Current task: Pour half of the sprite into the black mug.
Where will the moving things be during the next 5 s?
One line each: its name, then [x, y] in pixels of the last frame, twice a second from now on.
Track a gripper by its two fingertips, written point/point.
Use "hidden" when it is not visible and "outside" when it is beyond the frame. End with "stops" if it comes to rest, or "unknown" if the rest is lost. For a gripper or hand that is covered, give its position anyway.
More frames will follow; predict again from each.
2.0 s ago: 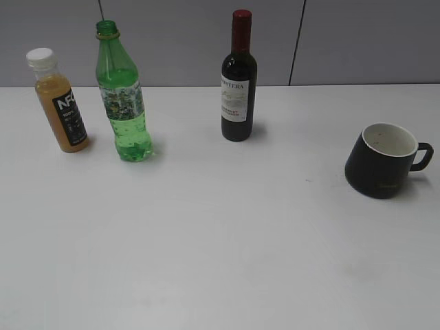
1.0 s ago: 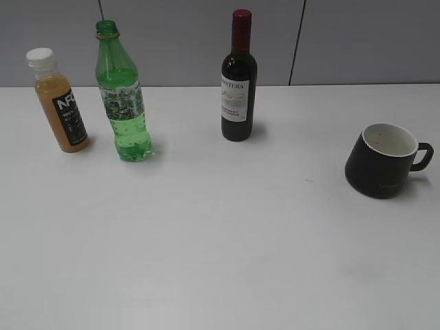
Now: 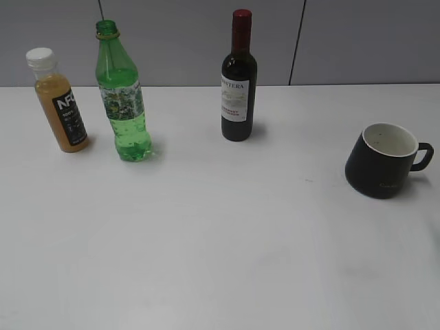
robot's right gripper: outside [436, 141]/outside outside outside [429, 179]/outside [422, 187]/outside [434, 167]/outside [432, 163]/outside [430, 162]/outside [427, 156]/outside [422, 158]/outside

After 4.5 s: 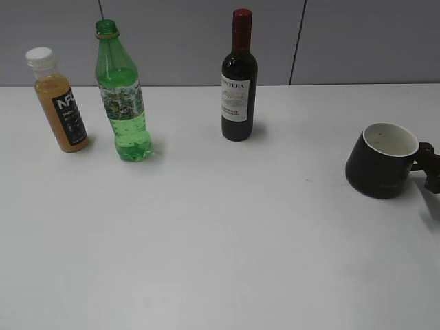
black mug: [384, 161] [384, 161] [384, 161] [384, 161] [385, 161] [359, 159] [316, 156] [273, 153] [211, 168] [197, 186] [198, 190]
robot's right gripper: [427, 156]/outside [421, 158]/outside [419, 158]/outside [411, 154]/[433, 149] [410, 151]/[427, 146] [411, 150]/[415, 148] [391, 119]/[395, 118] [296, 119]/[299, 117] [217, 136]/[219, 134] [210, 154]/[212, 152] [209, 157]/[212, 154]

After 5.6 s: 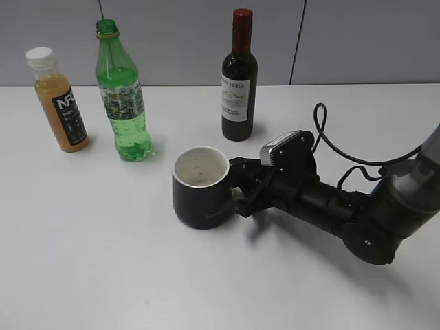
robot's right gripper: [229, 170]/[238, 165] [240, 176]/[257, 166] [255, 178]/[274, 167] [312, 134]/[346, 126] [353, 102]/[390, 96] [370, 71]/[404, 70] [399, 77]/outside outside outside outside/[419, 170] outside

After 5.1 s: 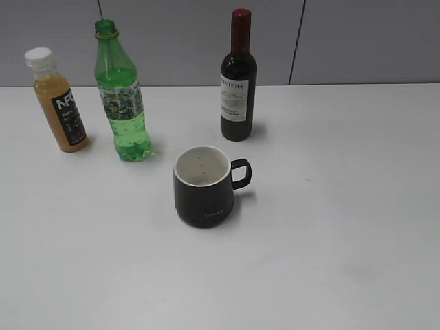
robot's left gripper: outside outside outside outside outside outside [41, 91]/[90, 110] [77, 97]/[121, 112] [94, 98]/[135, 108] [110, 94]/[148, 104] [115, 95]/[150, 103]

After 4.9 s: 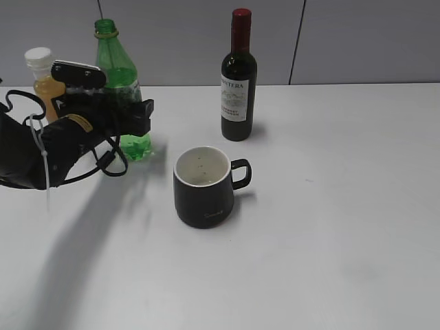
green Sprite bottle: [122, 96] [120, 94] [110, 90] [84, 77] [70, 75] [66, 79] [98, 96] [101, 115] [98, 120] [95, 121] [91, 122]
robot's left gripper: [114, 96]/[150, 105] [120, 96]/[144, 101] [106, 88]/[133, 94] [74, 79]/[108, 88] [52, 73]/[90, 88] [46, 68]/[81, 92] [84, 80]/[106, 109] [94, 97]/[108, 126] [86, 98]/[97, 128] stops

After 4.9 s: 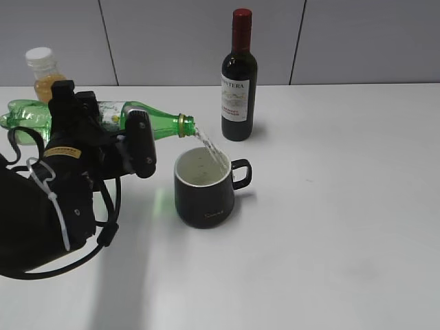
green Sprite bottle: [92, 122] [85, 121] [80, 120] [81, 120] [81, 120] [81, 120] [82, 119] [85, 113] [88, 106] [100, 95] [96, 78]
robot's left gripper: [87, 97]/[95, 128] [82, 96]/[90, 127] [75, 96]/[84, 127] [76, 96]/[84, 127] [77, 95]/[84, 126] [77, 95]/[83, 126] [77, 95]/[83, 126] [75, 94]/[83, 125] [64, 99]/[94, 120] [94, 97]/[127, 104] [103, 76]/[130, 83]

